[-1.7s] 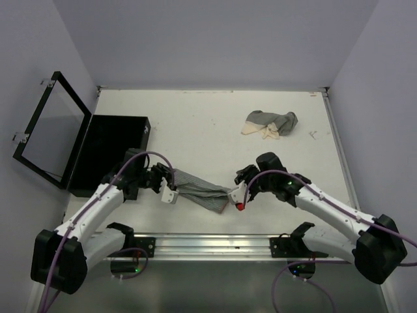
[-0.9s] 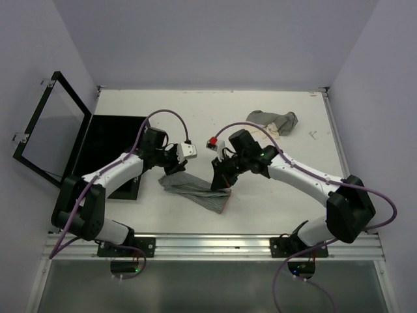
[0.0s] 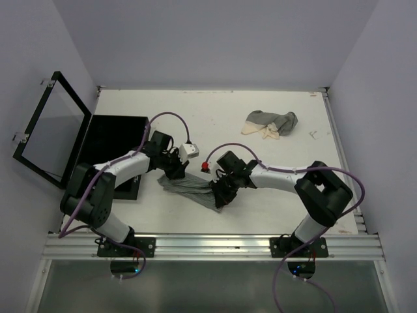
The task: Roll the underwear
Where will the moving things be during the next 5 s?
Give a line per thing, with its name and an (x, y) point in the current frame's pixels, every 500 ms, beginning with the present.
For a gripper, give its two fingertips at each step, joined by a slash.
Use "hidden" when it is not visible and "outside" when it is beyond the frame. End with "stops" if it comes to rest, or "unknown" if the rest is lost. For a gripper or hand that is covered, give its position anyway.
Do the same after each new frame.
grey striped underwear: (194, 190) (201, 175) (202, 172) (203, 172) (203, 172) (203, 172) (203, 172) (202, 173) (201, 175) stops
robot's left gripper: (184, 175)/(185, 176) (184, 174)/(184, 175) (194, 177)/(195, 180) (209, 141)/(213, 147) (209, 145)/(214, 149) (212, 147)/(216, 151) (213, 148)/(217, 151) (217, 153)/(217, 153) (222, 160)/(222, 160) (223, 166)/(223, 166) (223, 165)/(223, 165)
robot's right gripper: (217, 205)/(217, 205) (225, 176)/(225, 176) (228, 165)/(228, 165) (229, 177)/(230, 178) (226, 167)/(227, 168) (225, 167)/(226, 168) (225, 166)/(226, 167) (225, 165)/(226, 166) (226, 164)/(226, 165) (229, 163)/(230, 164) (231, 164)/(231, 164)

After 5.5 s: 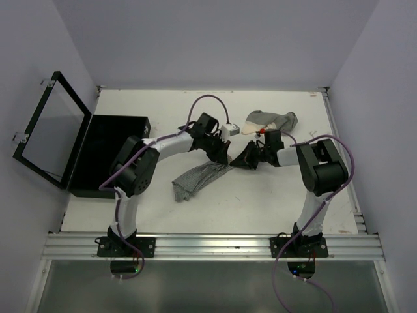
robot's left gripper: (227, 164)/(227, 164) (227, 167)/(228, 167) (229, 166)/(231, 168) (229, 166)/(232, 169) (229, 166)/(232, 169) (228, 165)/(231, 168) (228, 165)/(231, 168) (228, 165)/(231, 168) (228, 165)/(231, 168) (200, 164)/(203, 171) (194, 184)/(197, 191)
robot's right gripper: (231, 163)/(231, 164) (231, 163)/(231, 164) (238, 159)/(239, 160) (232, 157)/(233, 158) (227, 157)/(228, 157) (228, 157)/(228, 157) (229, 157)/(229, 157) (228, 158)/(230, 158) (228, 165)/(229, 165) stops

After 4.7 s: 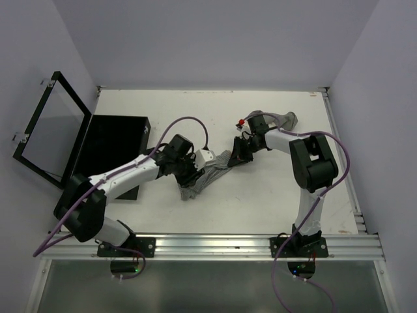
robot's left gripper: (191, 177)/(195, 184) (196, 188)/(200, 196) (197, 189)/(200, 196) (197, 188)/(197, 188) (194, 186)/(194, 186) (191, 194)/(191, 196) (185, 163)/(190, 173) (200, 176)/(200, 176) (197, 181)/(197, 181) (197, 150)/(200, 156) (185, 186)/(185, 187)
robot's right gripper: (229, 165)/(230, 165) (229, 165)/(230, 165) (229, 165)/(230, 165) (229, 165)/(230, 165) (230, 165)/(231, 165) (230, 165)/(231, 165) (231, 166)/(233, 167) (223, 152)/(226, 153) (224, 164)/(227, 166) (228, 141)/(232, 142) (239, 157)/(240, 157)

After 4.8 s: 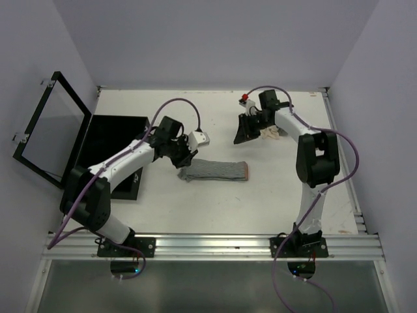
robot's left gripper: (190, 162)/(191, 164) (187, 183)/(188, 184) (200, 154)/(202, 156) (168, 122)/(183, 133) (163, 103)/(181, 112) (164, 115)/(181, 122) (166, 116)/(182, 124) (167, 118)/(183, 126) (168, 124)/(182, 135) (171, 128)/(180, 137) (193, 174)/(193, 188)
robot's right gripper: (234, 142)/(236, 142) (239, 168)/(240, 168) (227, 188)/(229, 188) (224, 169)/(230, 167) (198, 180)/(205, 185) (198, 182)/(204, 189) (197, 160)/(199, 167) (198, 167)/(201, 174) (198, 142)/(202, 146) (197, 147)/(203, 151) (207, 139)/(211, 139)

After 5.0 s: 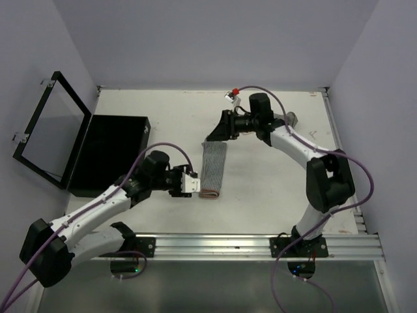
grey striped underwear: (213, 169) (212, 167) (212, 166) (215, 166) (219, 166) (220, 168) (216, 173) (212, 174) (205, 171) (201, 169) (199, 168)
robot's left gripper: (193, 174)/(193, 188) (205, 183)/(202, 199) (205, 188)/(201, 202) (206, 191)/(205, 193) (212, 195)/(211, 197) (213, 193)/(213, 195) (213, 198)/(214, 199) (211, 200)/(212, 200) (207, 197)/(208, 197) (204, 192)/(205, 192) (203, 191)/(204, 191)
robot's right gripper: (207, 140)/(211, 139) (206, 176)/(209, 177) (206, 187)/(208, 188) (206, 186)/(208, 187) (227, 129)/(236, 128) (250, 124)/(262, 106) (243, 186)/(242, 172) (219, 202)/(216, 191) (219, 205)/(214, 189) (208, 199)/(202, 181) (210, 195)/(206, 179)

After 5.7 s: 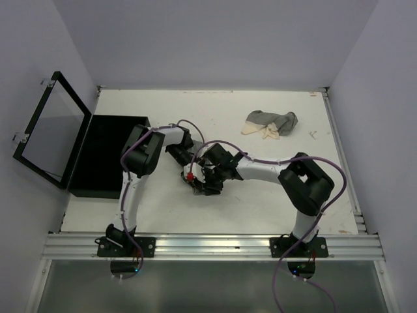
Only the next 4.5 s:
grey striped underwear: (197, 168) (190, 168) (186, 169) (183, 169) (182, 169) (182, 168) (183, 167) (188, 167) (191, 168) (190, 170)
robot's left gripper: (200, 191)/(201, 190) (192, 190)/(194, 190) (172, 123)/(176, 125) (156, 116)/(164, 128) (181, 186)/(180, 201) (181, 184)/(181, 196) (182, 190)/(182, 191) (190, 190)/(190, 190) stops
robot's right gripper: (205, 195)/(205, 188) (197, 193)/(197, 190) (190, 193)/(190, 191) (187, 193)/(187, 192) (185, 192)/(186, 192) (185, 191)/(186, 191) (185, 189)/(187, 190) (205, 158)/(213, 157) (222, 153)/(226, 145) (199, 195)/(198, 180)

